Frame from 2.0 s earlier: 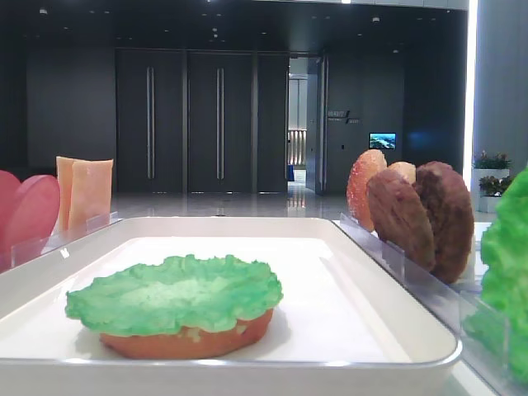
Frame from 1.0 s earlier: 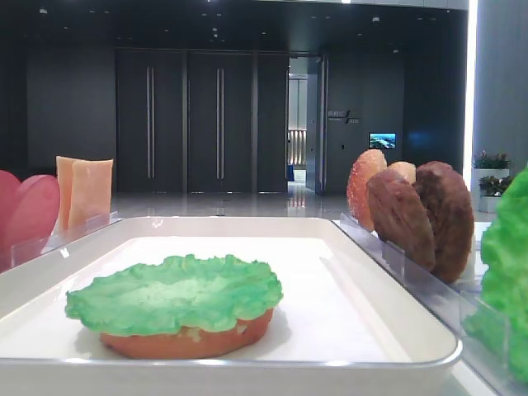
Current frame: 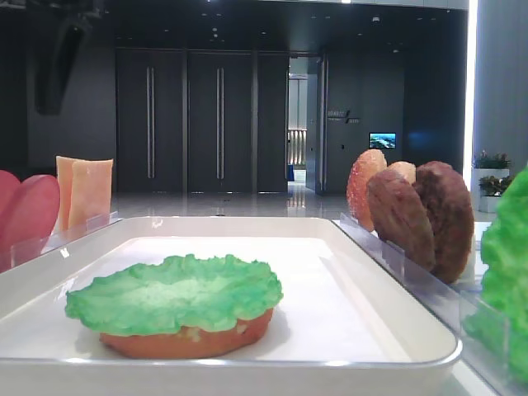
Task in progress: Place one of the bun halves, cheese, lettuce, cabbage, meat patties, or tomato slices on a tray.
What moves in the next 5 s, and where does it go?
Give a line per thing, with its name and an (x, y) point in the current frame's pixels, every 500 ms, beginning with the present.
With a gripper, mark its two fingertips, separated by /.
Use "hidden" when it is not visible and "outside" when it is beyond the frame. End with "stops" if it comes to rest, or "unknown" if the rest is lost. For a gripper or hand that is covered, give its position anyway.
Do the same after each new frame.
red tomato slice: (30, 226) (30, 226) (30, 226) (30, 226) (30, 226) (28, 225) (26, 225) (29, 204) (39, 157) (49, 110) (87, 84)
black robot gripper: (48, 113)/(0, 109) (96, 163)/(0, 159) (102, 188)/(5, 184) (98, 200)/(4, 196) (86, 203)/(7, 196) (62, 203)/(5, 196) (38, 202)/(4, 196) (26, 179)/(5, 175) (30, 125)/(7, 128) (34, 72)/(10, 81) (68, 42)/(42, 57)

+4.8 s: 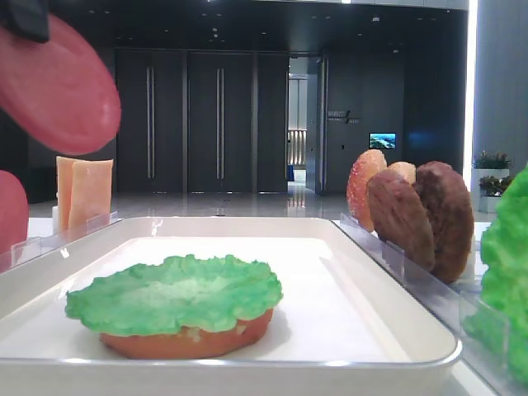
red tomato slice: (54, 82) (136, 87) (178, 118) (188, 170) (197, 222) (201, 225) (203, 239) (198, 253) (188, 272) (185, 281) (185, 281)
black robot gripper: (36, 40)/(12, 53) (117, 46)/(88, 63) (156, 79)/(127, 98) (164, 131)/(136, 153) (172, 184)/(144, 209) (176, 190)/(150, 214) (176, 206)/(150, 230) (179, 210)/(136, 251) (156, 191)/(83, 251) (76, 115)/(9, 155) outside

